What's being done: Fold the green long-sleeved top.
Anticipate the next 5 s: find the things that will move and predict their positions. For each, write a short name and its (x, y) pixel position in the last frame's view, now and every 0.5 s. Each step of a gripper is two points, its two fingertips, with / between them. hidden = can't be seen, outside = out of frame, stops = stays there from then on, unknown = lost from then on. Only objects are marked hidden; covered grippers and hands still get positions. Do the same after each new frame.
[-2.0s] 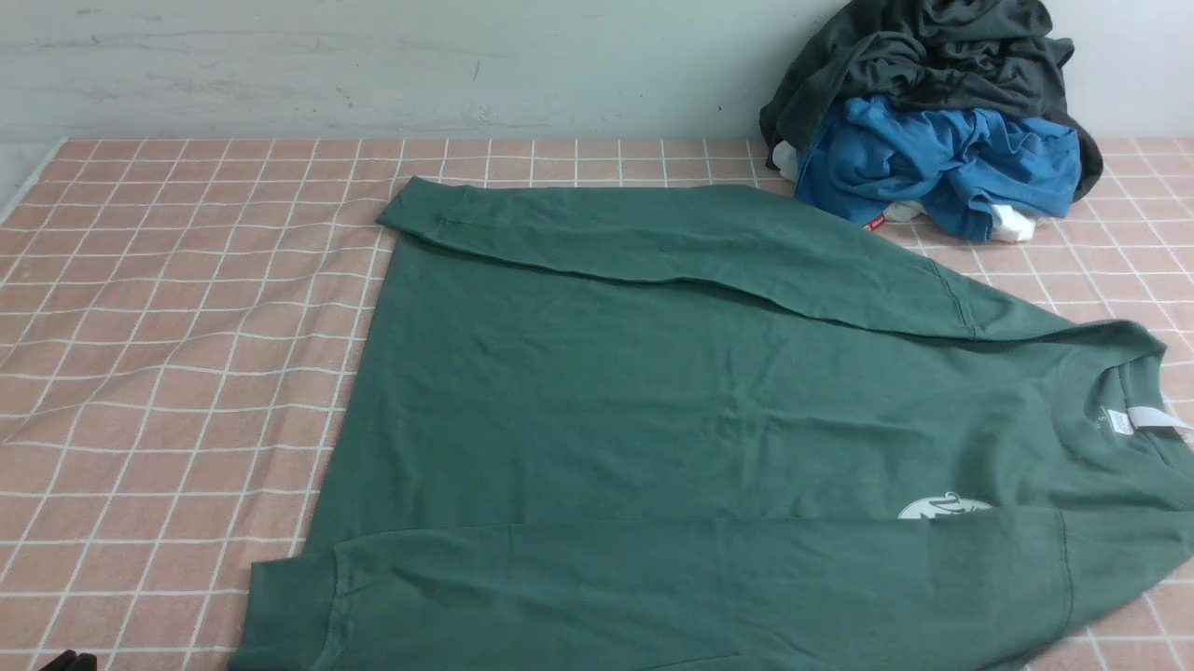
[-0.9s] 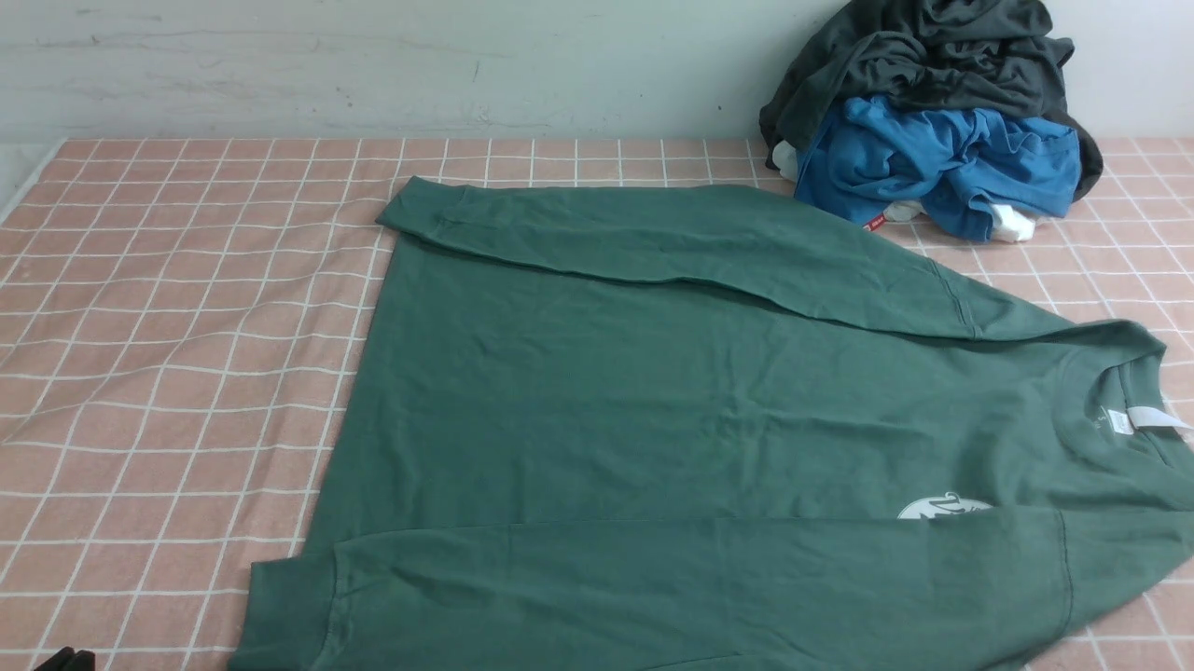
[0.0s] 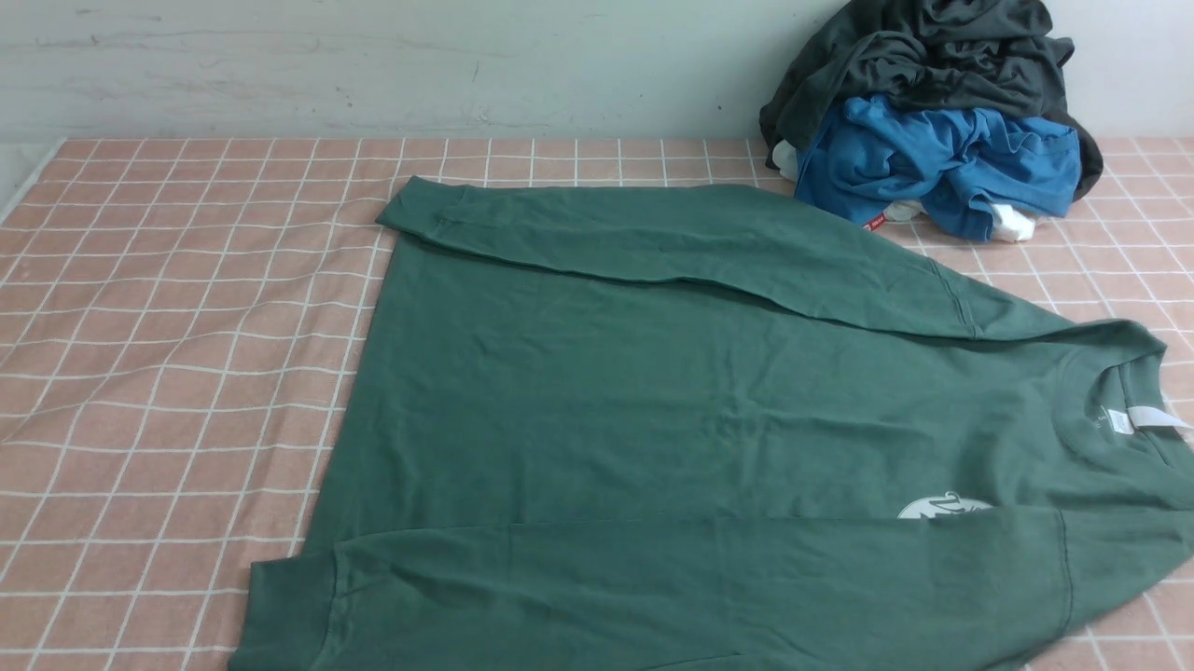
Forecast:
robot's left gripper: outside (172, 480)/(174, 481) (246, 569)/(302, 568) (265, 569)/(290, 567) (285, 410)/(287, 410) (364, 297)/(368, 298) (369, 201)/(418, 198) (399, 207)/(405, 206) (400, 205)/(403, 205) (307, 327)/(311, 328) (290, 362)/(336, 381)
robot's right gripper: outside outside (1024, 539)/(1024, 539) (1021, 532)/(1021, 532) (1029, 528)/(1029, 528) (1030, 526)/(1030, 526) (1025, 512)/(1025, 512) (1013, 523)/(1013, 523) (1029, 514)/(1029, 514) (1027, 519)/(1027, 519) (1016, 522)/(1016, 522)

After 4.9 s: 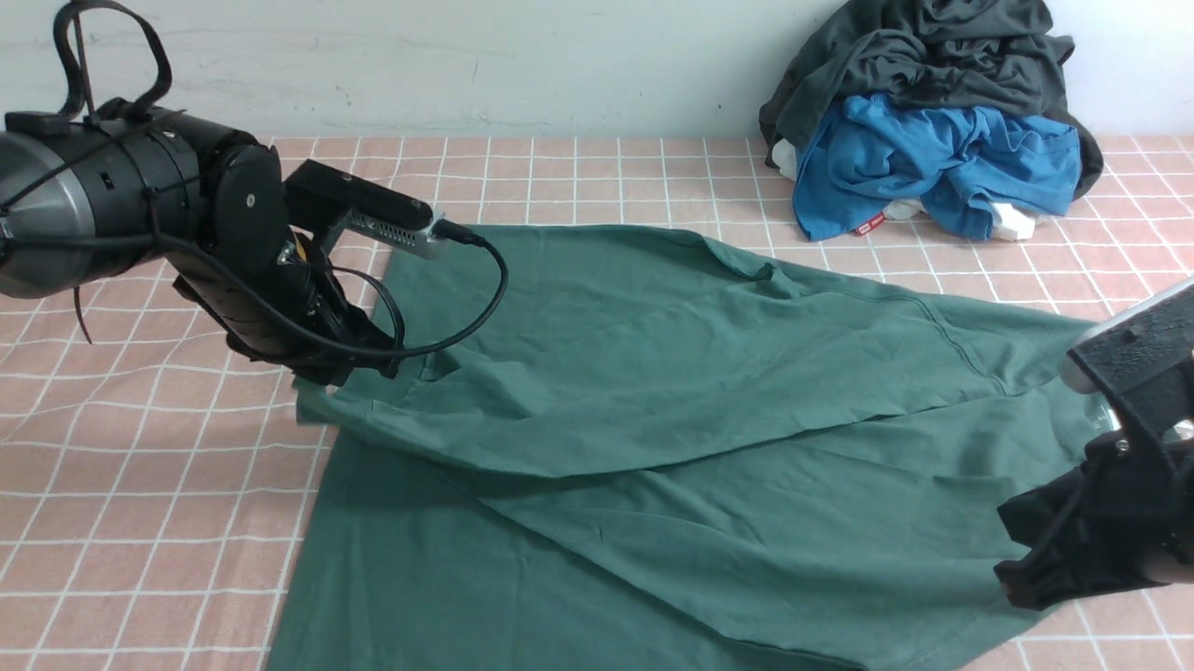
green long-sleeved top: (692, 466) (692, 466) (692, 466) (698, 463) (706, 456) (710, 450) (711, 417) (705, 295) (724, 326) stops
robot's left gripper: (314, 359)/(341, 370) (270, 619)/outside outside (315, 634)/(315, 635) (317, 624)/(317, 625) (322, 609)/(323, 610) (311, 529)/(311, 529) (350, 154)/(350, 154) (394, 203)/(414, 209) (375, 200)/(411, 209) (346, 119)/(355, 122)
robot's right gripper: (1019, 521)/(1019, 521) (1011, 561)/(1011, 561) (973, 573)/(973, 573) (1033, 516)/(1036, 511) (1060, 662)/(1062, 588) (1056, 605)/(1056, 600) (1078, 542)/(1078, 541) (1037, 238)/(1038, 238) (956, 251)/(972, 233) (1050, 336)/(1067, 333) (1153, 374)/outside

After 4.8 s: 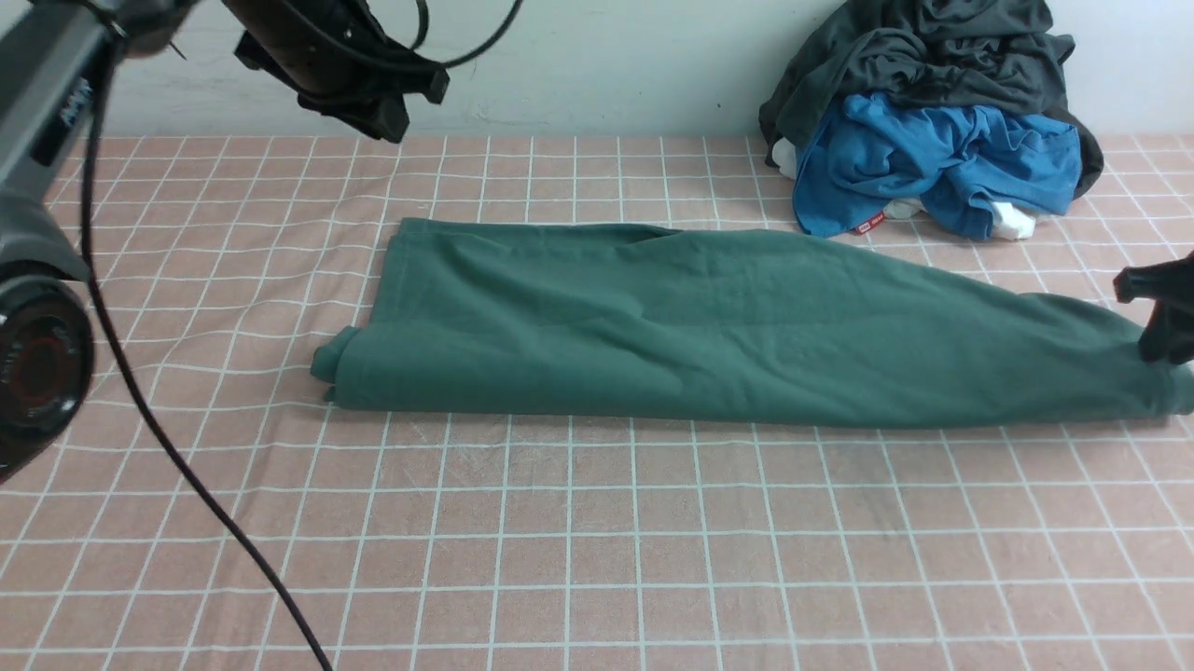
green long-sleeved top: (722, 330) (720, 330) (782, 304) (750, 306) (672, 323) stops
robot's left gripper: (385, 133)/(396, 136) (248, 255)/(259, 259) outside (55, 522)/(70, 524) (70, 511)/(84, 512) (74, 505)/(88, 506) (76, 496)/(90, 496) stops
robot's right gripper: (1141, 362)/(1164, 365) (1119, 379)/(1183, 396) outside (844, 72)/(847, 72) (541, 221)/(557, 217) (538, 229)/(562, 223) (488, 290)/(488, 290) outside outside (1056, 419)/(1056, 419) (1090, 440)/(1090, 440)

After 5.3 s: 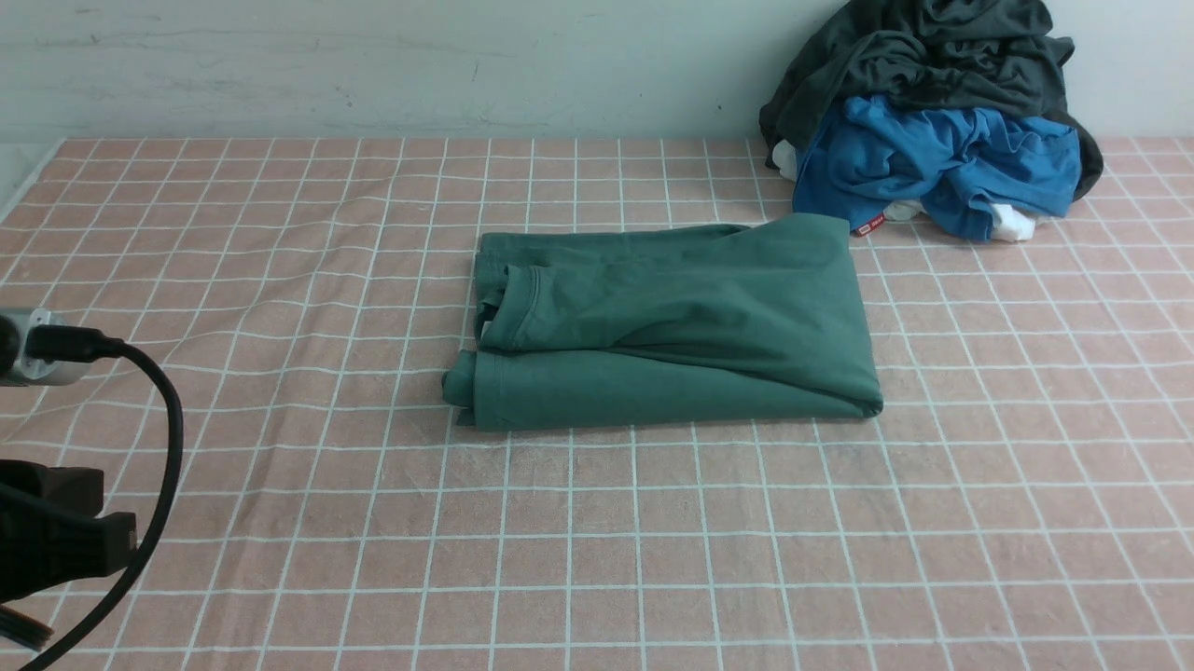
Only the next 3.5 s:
robot's left gripper: (75, 488)/(90, 489) (75, 489)/(90, 489) (75, 489)/(90, 489) (48, 604)/(63, 606) (63, 665)/(78, 668) stops

